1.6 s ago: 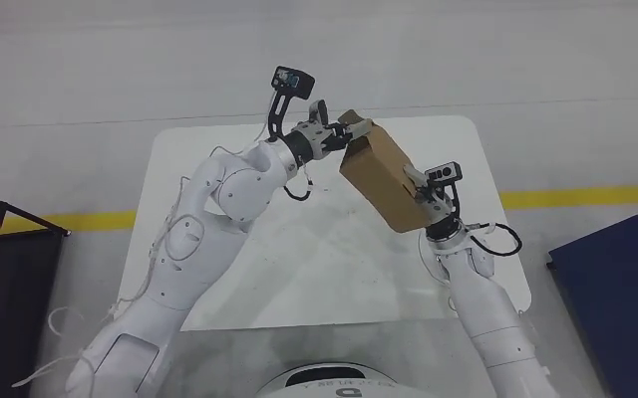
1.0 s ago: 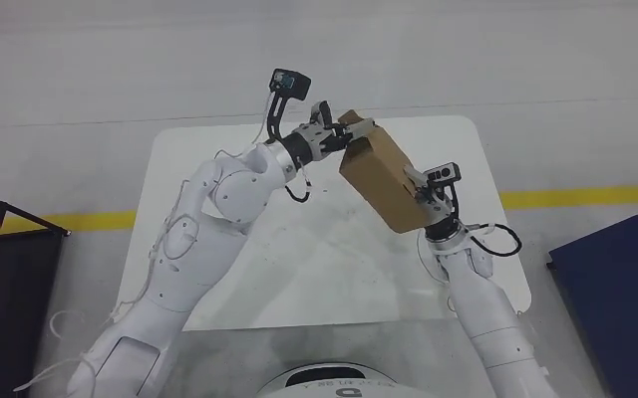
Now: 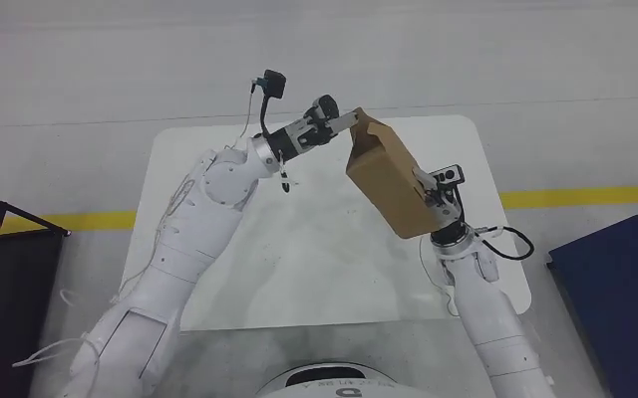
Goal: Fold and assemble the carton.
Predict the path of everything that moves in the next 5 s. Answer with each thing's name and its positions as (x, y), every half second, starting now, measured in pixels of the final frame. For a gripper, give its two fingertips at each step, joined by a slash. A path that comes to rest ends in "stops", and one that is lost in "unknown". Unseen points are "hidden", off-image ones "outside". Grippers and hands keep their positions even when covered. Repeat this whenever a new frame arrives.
brown cardboard carton: (391, 177) (391, 177) (392, 176) (391, 176) (392, 176) (391, 176) (389, 179) (390, 181) (389, 182) (383, 180) (374, 180)
robot's left gripper: (334, 105)/(356, 123) (368, 119)/(384, 141) (367, 122)/(379, 153) (353, 119)/(364, 153) (344, 115)/(359, 139) (363, 114)/(374, 138) (368, 126)/(373, 138) (363, 130)/(372, 146) (358, 133)/(368, 154) (349, 136)/(362, 158) (336, 134)/(350, 159)
robot's right gripper: (413, 166)/(412, 167) (414, 168)/(413, 169) (413, 164)/(412, 164) (410, 162)/(410, 162) (412, 164)/(411, 165) (410, 164)/(409, 164) (404, 159)/(404, 159) (406, 160)/(405, 160) (407, 160)/(406, 160) (402, 161)/(401, 162) (389, 162)/(389, 162)

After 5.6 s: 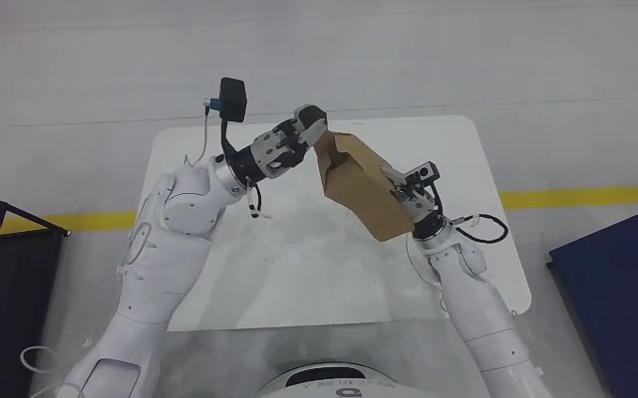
robot's left gripper: (325, 114)/(334, 131) (339, 125)/(349, 145) (339, 136)/(354, 161) (337, 141)/(352, 165) (342, 144)/(359, 168) (336, 148)/(354, 174) (331, 148)/(351, 175) (331, 153)/(350, 180) (329, 146)/(344, 171) (325, 143)/(342, 167) (325, 144)/(345, 171)
robot's right gripper: (380, 164)/(379, 165) (381, 164)/(381, 165) (383, 160)/(382, 160) (385, 158)/(384, 159) (385, 160)/(384, 160) (381, 157)/(380, 158) (375, 156)/(374, 157) (380, 150)/(379, 150) (379, 148)/(379, 149) (378, 146)/(378, 147) (374, 150)/(374, 151)

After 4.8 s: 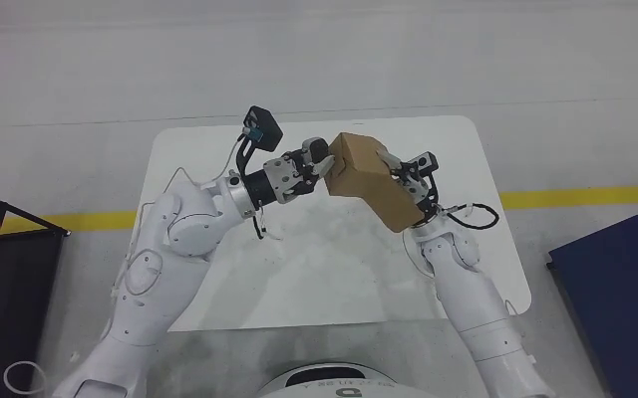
brown cardboard carton: (371, 178) (369, 180) (368, 184) (366, 188) (368, 192) (369, 188) (370, 178) (368, 188) (361, 213) (358, 223) (357, 223)
robot's left gripper: (326, 145)/(345, 170) (320, 142)/(341, 170) (309, 143)/(341, 188) (307, 141)/(337, 185) (314, 145)/(341, 183) (302, 136)/(334, 184) (241, 127)/(254, 147) (202, 151)/(215, 163) (188, 163)/(204, 174) (194, 162)/(210, 172) (188, 163)/(202, 173)
robot's right gripper: (376, 149)/(375, 149) (374, 152)/(373, 153) (375, 156)/(375, 156) (375, 163)/(374, 163) (375, 167)/(375, 167) (379, 164)/(378, 164) (388, 153)/(388, 153) (358, 179)/(358, 179) (345, 228)/(353, 219) (334, 245)/(364, 207) (340, 240)/(356, 220)

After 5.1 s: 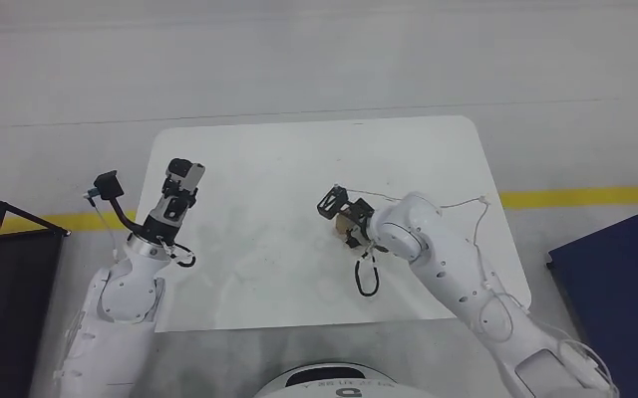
brown cardboard carton: (357, 223) (362, 223) (365, 223) (365, 223) (368, 217) (374, 208) (367, 206) (341, 215) (315, 223) (310, 220) (310, 216)
robot's left gripper: (187, 162)/(201, 172) (193, 158)/(208, 166) (232, 167)/(261, 171) (301, 164)/(339, 187) (313, 181)/(349, 204) (317, 194)/(354, 216) (320, 197)/(355, 222) (260, 167)/(299, 184) (264, 185)/(302, 200) (247, 182)/(284, 191) (235, 184)/(261, 187)
robot's right gripper: (341, 240)/(356, 221) (327, 208)/(356, 177) (369, 183)/(409, 165) (393, 215)/(417, 197) (374, 255)/(396, 241) (372, 218)/(390, 216) (390, 185)/(400, 186) (361, 204)/(361, 204) (317, 212)/(317, 212) (323, 196)/(346, 180) (314, 219)/(350, 212)

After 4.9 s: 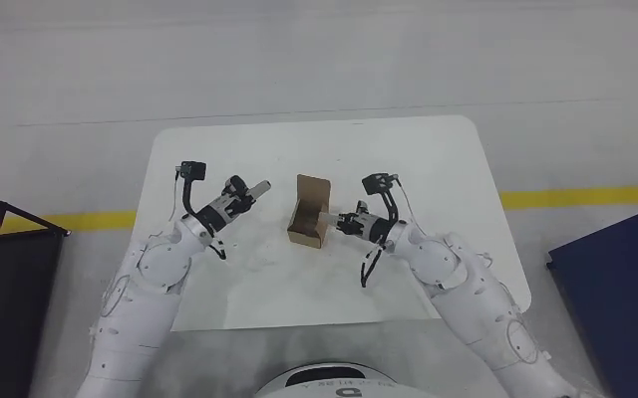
brown cardboard carton: (310, 216) (309, 217) (320, 213) (329, 213) (329, 215) (325, 213) stops
robot's left gripper: (242, 183)/(271, 187) (230, 195)/(252, 199) (226, 197)/(251, 203) (266, 202)/(298, 216) (286, 200)/(323, 217) (301, 202)/(331, 216) (299, 196)/(332, 213) (256, 179)/(297, 189) (278, 165)/(316, 174) (300, 165)/(333, 179) (289, 183)/(323, 202)
robot's right gripper: (319, 217)/(352, 208) (312, 220)/(340, 217) (339, 204)/(339, 204) (330, 213)/(356, 214) (349, 200)/(362, 208) (346, 205)/(358, 212) (344, 202)/(357, 209) (336, 208)/(355, 202) (320, 242)/(347, 214) (324, 233)/(352, 211) (335, 220)/(366, 201)

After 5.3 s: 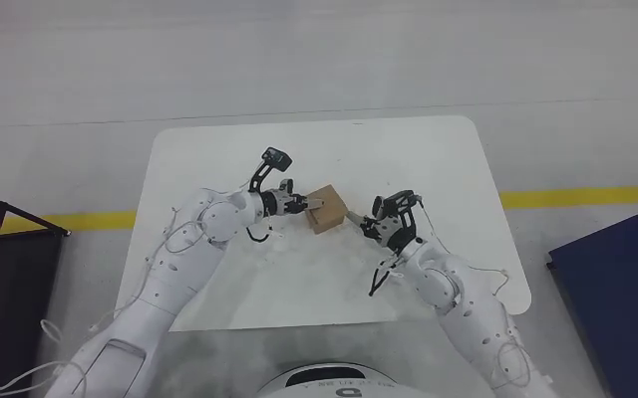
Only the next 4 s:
robot's left gripper: (291, 187)/(325, 206) (294, 190)/(329, 210) (298, 193)/(332, 213) (301, 195)/(335, 215) (308, 196)/(340, 209) (297, 193)/(329, 204) (296, 196)/(327, 205) (298, 197)/(328, 205) (296, 187)/(314, 185)
robot's right gripper: (345, 215)/(375, 200) (339, 222)/(367, 206) (334, 225)/(361, 209) (334, 224)/(359, 208) (341, 215)/(364, 203) (355, 199)/(366, 195) (346, 206)/(346, 206) (334, 206)/(334, 205) (338, 201)/(339, 201)

